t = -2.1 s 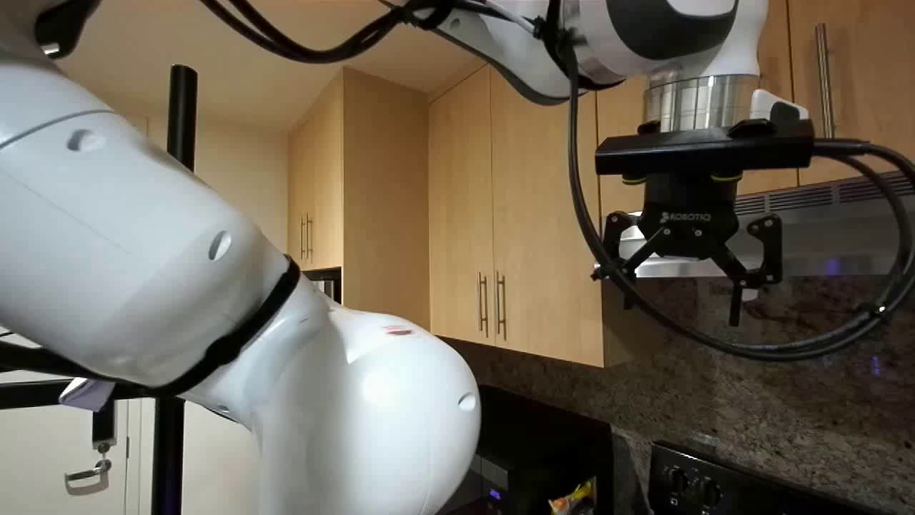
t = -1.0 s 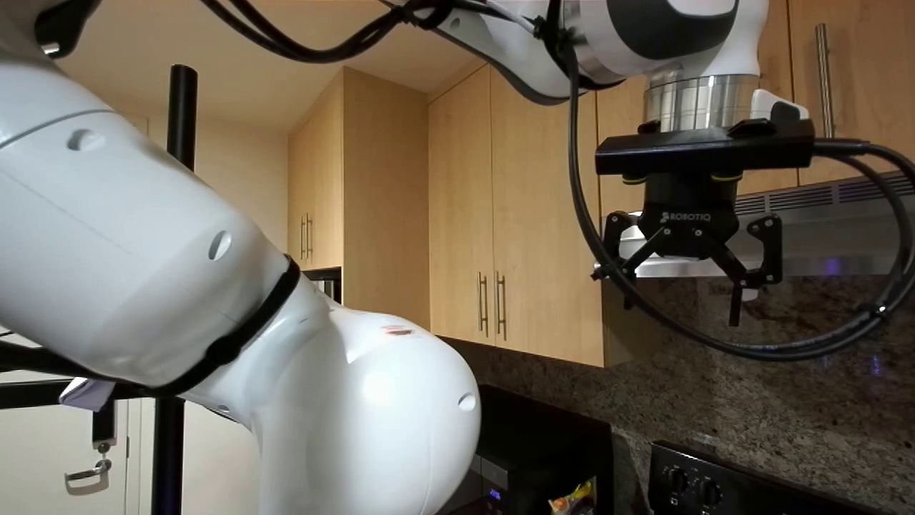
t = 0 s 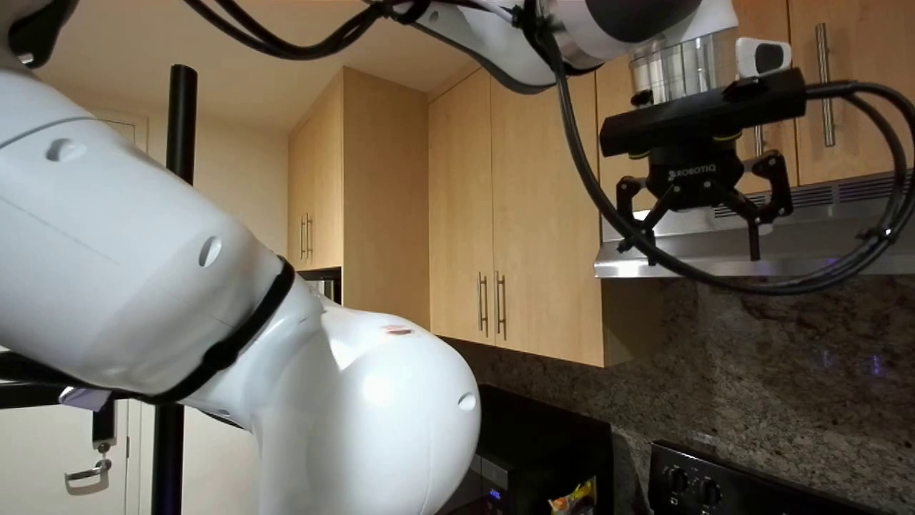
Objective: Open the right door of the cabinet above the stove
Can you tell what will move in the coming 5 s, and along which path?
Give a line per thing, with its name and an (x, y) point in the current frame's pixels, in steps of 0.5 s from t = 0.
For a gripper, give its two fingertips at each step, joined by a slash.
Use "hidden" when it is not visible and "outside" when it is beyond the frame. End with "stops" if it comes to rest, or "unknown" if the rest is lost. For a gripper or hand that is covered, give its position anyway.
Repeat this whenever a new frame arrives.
gripper: (751, 261)/(658, 265) (755, 156)/(676, 188) (753, 146)/(676, 181) (754, 110)/(684, 153) (775, 59)/(711, 112) (763, 59)/(705, 108) (768, 59)/(709, 108) (785, 63)/(725, 108) (832, 61)/(768, 106) (821, 72)/(762, 116) (847, 60)/(789, 110)

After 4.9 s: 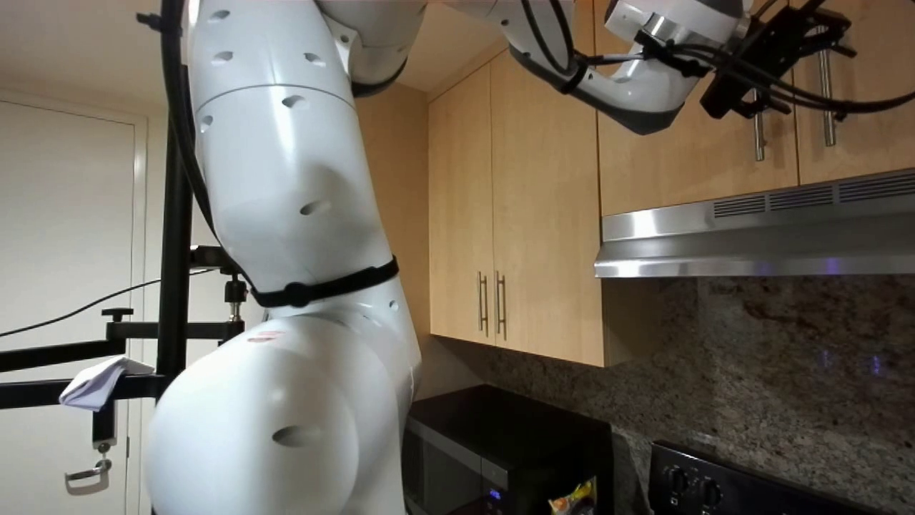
gripper: (848, 56)/(790, 108) (847, 72)/(787, 113) (847, 69)/(791, 99) (840, 74)/(785, 102) (851, 84)/(795, 111) (874, 78)/(814, 106) (882, 77)/(829, 108) (887, 70)/(844, 103) (886, 71)/(850, 101) (888, 74)/(850, 101) (897, 78)/(850, 100)

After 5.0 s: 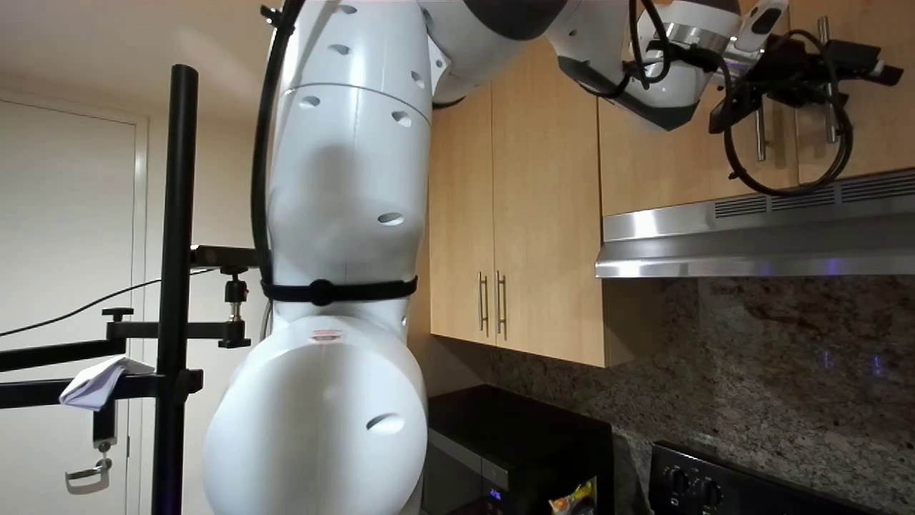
light wooden cabinet door with metal handle: (855, 86) (855, 84) (855, 83) (855, 83) (855, 83) (855, 83) (857, 81) (860, 78) (866, 74) (875, 70) hidden
gripper: (897, 78)/(850, 100) (898, 65)/(850, 91) (898, 55)/(849, 84) (884, 61)/(837, 88) (887, 60)/(839, 86) (898, 60)/(848, 82) (905, 54)/(853, 76) outside/(861, 62) outside/(879, 42) outside/(908, 21) outside

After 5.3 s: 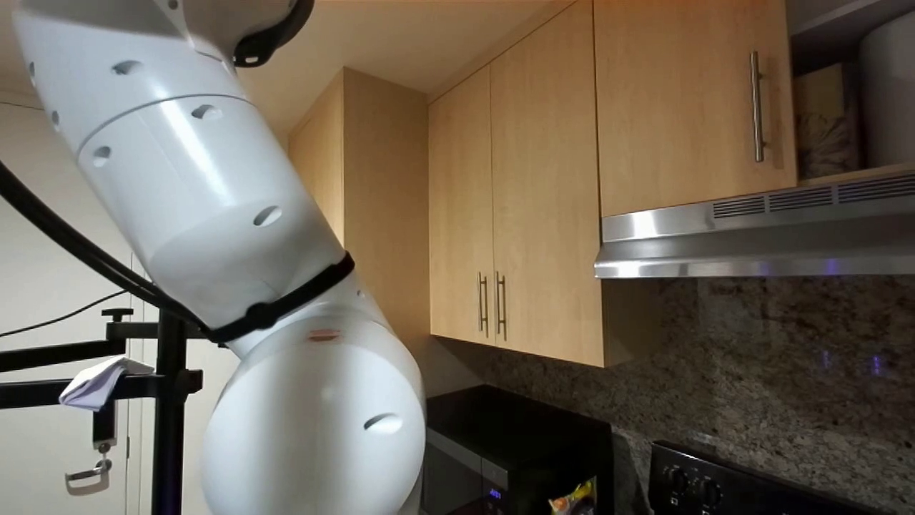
gripper: outside outside outside outside outside outside/(764, 18) (868, 9)/(780, 59) outside/(861, 71) outside outside outside

